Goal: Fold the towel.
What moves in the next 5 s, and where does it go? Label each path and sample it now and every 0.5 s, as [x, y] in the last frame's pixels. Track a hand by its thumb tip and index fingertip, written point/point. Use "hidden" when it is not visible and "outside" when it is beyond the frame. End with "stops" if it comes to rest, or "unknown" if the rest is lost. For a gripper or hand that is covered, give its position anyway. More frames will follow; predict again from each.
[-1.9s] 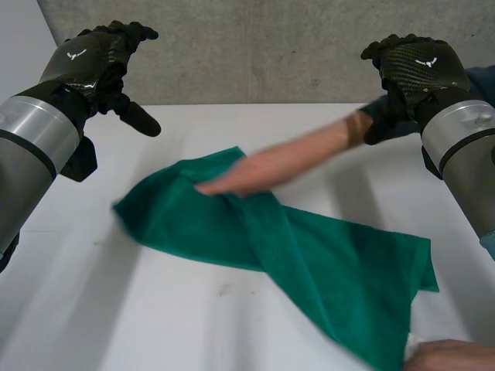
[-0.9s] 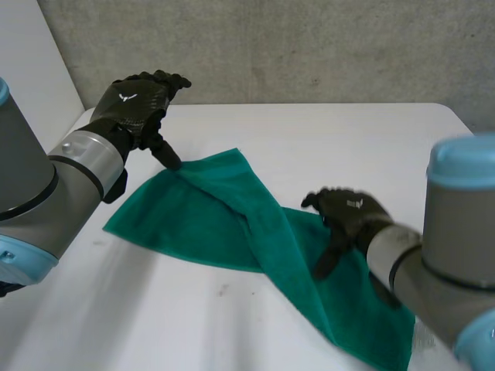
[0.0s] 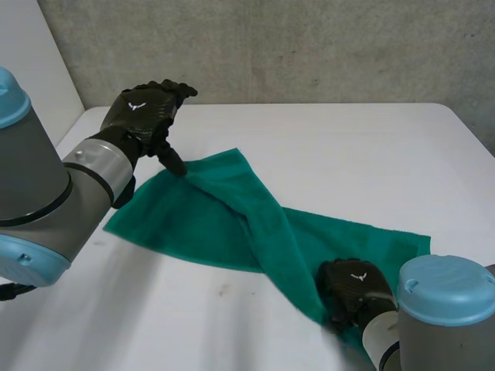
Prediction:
green towel: [288, 247] [265, 230] [268, 144] [271, 58] [251, 209] [249, 224] [248, 215] [275, 135] [290, 197] [271, 147] [255, 80]
left robot hand: [183, 172]/[196, 93] [202, 182]/[220, 115] outside outside [188, 259]/[199, 224] [189, 225]/[207, 187] [185, 198]/[199, 170] [133, 81]/[141, 55] [142, 134]/[150, 112] [132, 115]/[137, 96] [114, 79]/[115, 60]
right robot hand: [331, 325]/[319, 294] [334, 251]/[312, 215] outside outside [345, 198]/[332, 169] [343, 224]/[329, 193] [344, 207]/[327, 174] [417, 79]/[404, 52] [395, 145]/[381, 126] [388, 139]/[374, 113] [397, 117]/[388, 79]

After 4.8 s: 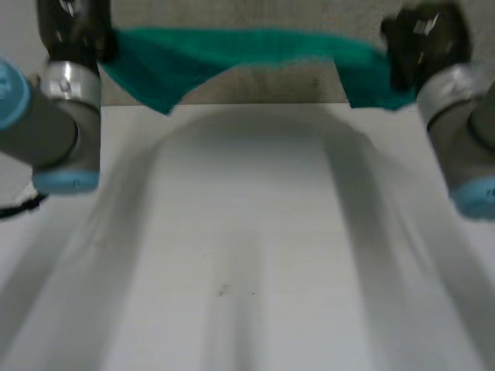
green towel: [247, 56] [266, 117] [285, 179] [284, 178] [282, 177] [275, 169] [282, 220] [274, 201] [265, 182] [282, 226] [288, 194]
left robot hand: [111, 56]/[112, 37] [118, 113]/[120, 95] [126, 170]/[128, 152] [126, 171]/[129, 153] [127, 172]/[129, 155] [105, 195]/[111, 175] [120, 220]/[131, 196] [116, 215]/[124, 192] [111, 210]/[117, 189] [124, 220]/[137, 197] [155, 166]/[159, 145]
right robot hand: [399, 85]/[387, 48] [394, 165]/[388, 124] [388, 245]/[389, 201] [390, 244]/[392, 210] [394, 237]/[397, 218] [469, 181]/[456, 155] [452, 234]/[422, 206] [437, 227]/[414, 201] [422, 220]/[405, 197] [437, 230]/[414, 207] [402, 164]/[396, 145]

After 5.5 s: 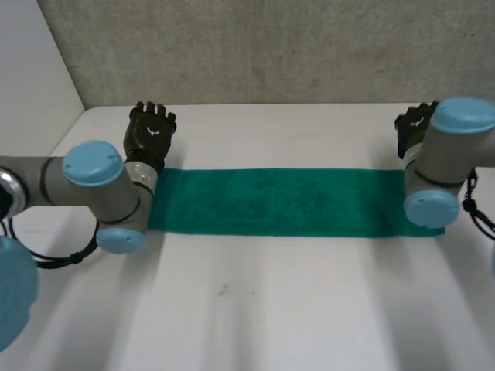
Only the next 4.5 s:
green towel: [288, 202] [288, 202] [288, 202] [286, 205] [284, 210] [282, 215] [280, 216] [273, 219] [267, 223] [261, 226]
left robot hand: [161, 165]/[173, 118] [160, 187]/[170, 132] [158, 208]/[166, 145] [157, 218]/[164, 151] [157, 219]/[164, 151] [157, 221]/[164, 152] [165, 227]/[172, 160] [191, 239]/[192, 176] [216, 251]/[212, 193] [237, 260]/[228, 206]
right robot hand: [404, 157]/[398, 124] [416, 184]/[410, 158] [428, 211]/[422, 192] [381, 222]/[372, 203] [293, 223]/[281, 200] [248, 228]/[235, 201] [346, 242]/[339, 216] [325, 245]/[316, 209] [305, 247]/[293, 203] [289, 250]/[275, 198]

